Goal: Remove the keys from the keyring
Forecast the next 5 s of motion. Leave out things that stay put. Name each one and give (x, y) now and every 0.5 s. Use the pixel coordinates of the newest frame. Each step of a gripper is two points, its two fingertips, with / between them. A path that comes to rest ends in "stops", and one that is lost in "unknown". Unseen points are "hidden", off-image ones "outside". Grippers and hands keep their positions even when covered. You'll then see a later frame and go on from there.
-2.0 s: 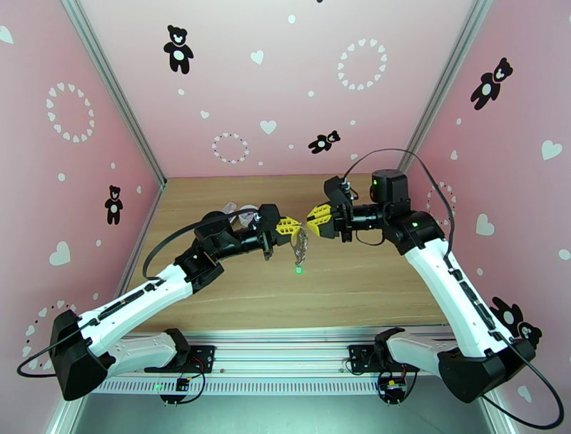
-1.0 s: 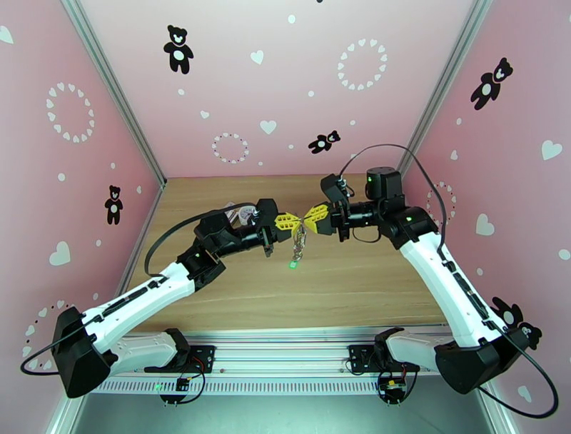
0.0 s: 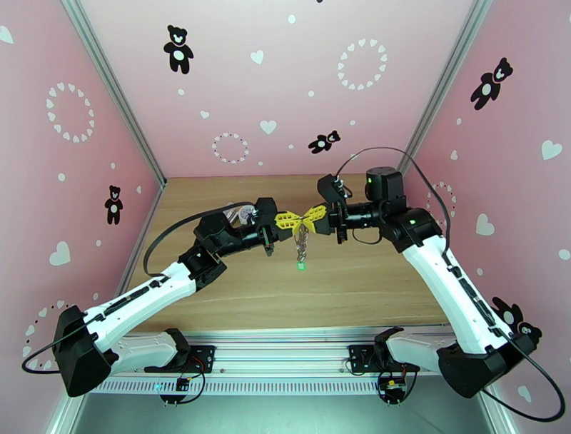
metal keyring plate with small rings: (302, 241) (296, 249) (292, 258) (294, 262) (296, 265) (300, 266) (299, 263) stops
key with green tag: (301, 265) (289, 274) (285, 282) (291, 285) (296, 287) (306, 288) (291, 280) stops
left gripper: (302, 218)/(301, 221) (290, 223)/(293, 232) (287, 231)/(290, 240) (292, 234)/(294, 242) (298, 236)/(299, 244) (302, 240)/(302, 245) (302, 241)/(301, 246) (301, 240)/(300, 248) (302, 239)/(301, 246) stops
right gripper: (302, 218)/(302, 221) (301, 229)/(301, 231) (299, 239)/(299, 242) (300, 241)/(300, 244) stops

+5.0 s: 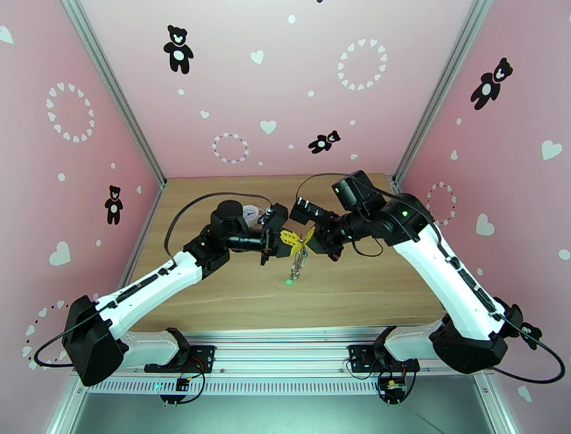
metal keyring plate with small rings: (299, 262) (300, 259) (298, 254) (296, 254) (297, 254) (297, 254) (297, 253) (296, 250) stops
key with green tag: (290, 281) (299, 276) (289, 272) (288, 277) (289, 276) (290, 274) (290, 272) (290, 271) (287, 273) (285, 271) (297, 270)
key with blue tag: (305, 250) (301, 248) (299, 241) (299, 240) (299, 240) (300, 239) (300, 239) (301, 236) stops
left gripper: (302, 241)/(302, 244) (301, 239)/(300, 242) (300, 234)/(299, 237) (300, 232)/(299, 236) (299, 231)/(299, 235) (299, 231)/(299, 234) (299, 230)/(298, 234) (298, 228)/(298, 232) stops
right gripper: (303, 241)/(304, 244) (306, 236)/(305, 245) (310, 231)/(309, 239) (303, 229)/(303, 237) (302, 229)/(302, 237) (301, 229)/(301, 237) (300, 229)/(300, 235) (300, 228)/(300, 231) stops

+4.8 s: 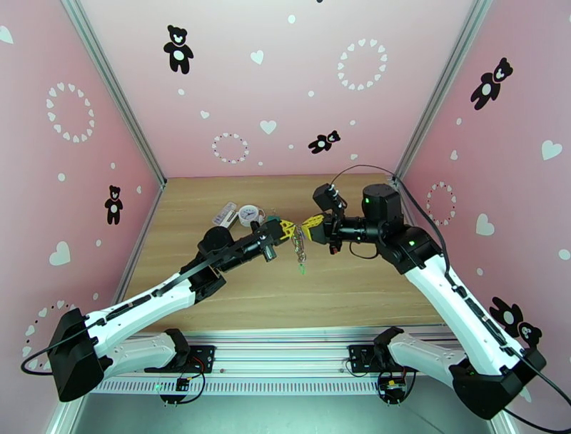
key with green tag: (302, 269) (291, 271) (286, 259) (289, 264) (292, 268) (298, 269) (304, 271) (292, 272) (301, 269) (298, 267) (294, 257)

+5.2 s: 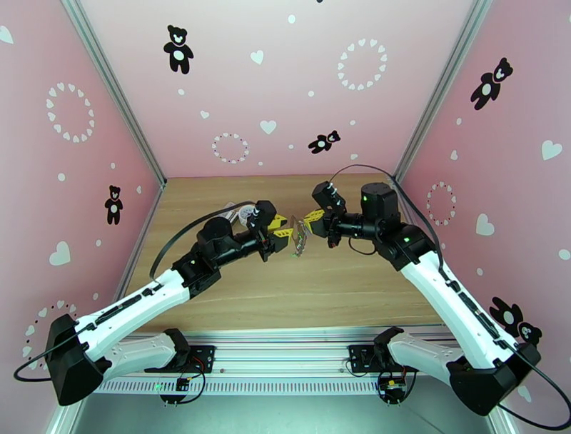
key with green tag: (295, 253) (294, 255) (293, 256) (292, 258) (295, 265) (294, 261) (292, 262) (289, 266) (286, 271) (305, 261) (303, 266)

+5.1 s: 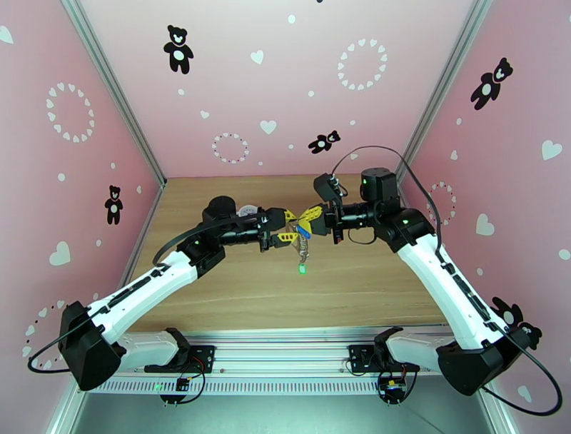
key with green tag: (302, 268) (294, 276) (297, 264) (299, 255) (301, 247) (300, 247) hidden (291, 264) (286, 272) (286, 260) (290, 244)

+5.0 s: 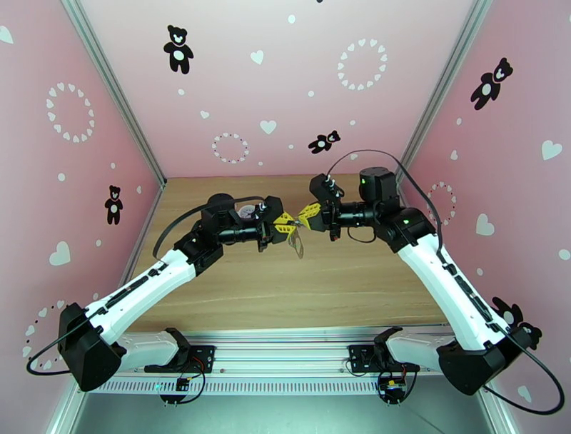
key with green tag: (290, 244) (294, 266) (296, 263) (294, 258) (292, 258) (288, 240) (287, 248) (292, 259) (288, 261) (289, 258) (291, 248)

